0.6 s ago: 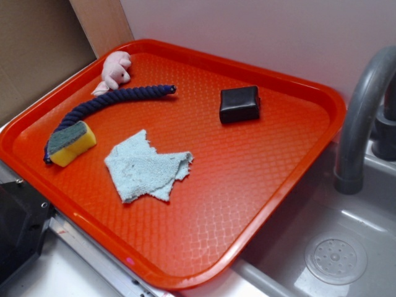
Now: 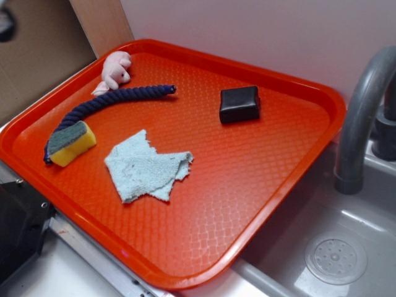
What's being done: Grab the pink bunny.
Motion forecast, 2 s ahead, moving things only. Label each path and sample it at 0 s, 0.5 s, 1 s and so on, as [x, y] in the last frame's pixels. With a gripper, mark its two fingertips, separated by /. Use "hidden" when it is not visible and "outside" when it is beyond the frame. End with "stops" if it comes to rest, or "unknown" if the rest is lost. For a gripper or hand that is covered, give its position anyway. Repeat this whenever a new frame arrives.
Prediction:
robot's right gripper: outside/[5, 25] [56, 50]/[101, 43] [71, 59]/[111, 51] [90, 63]/[128, 56] [103, 74]/[135, 67]

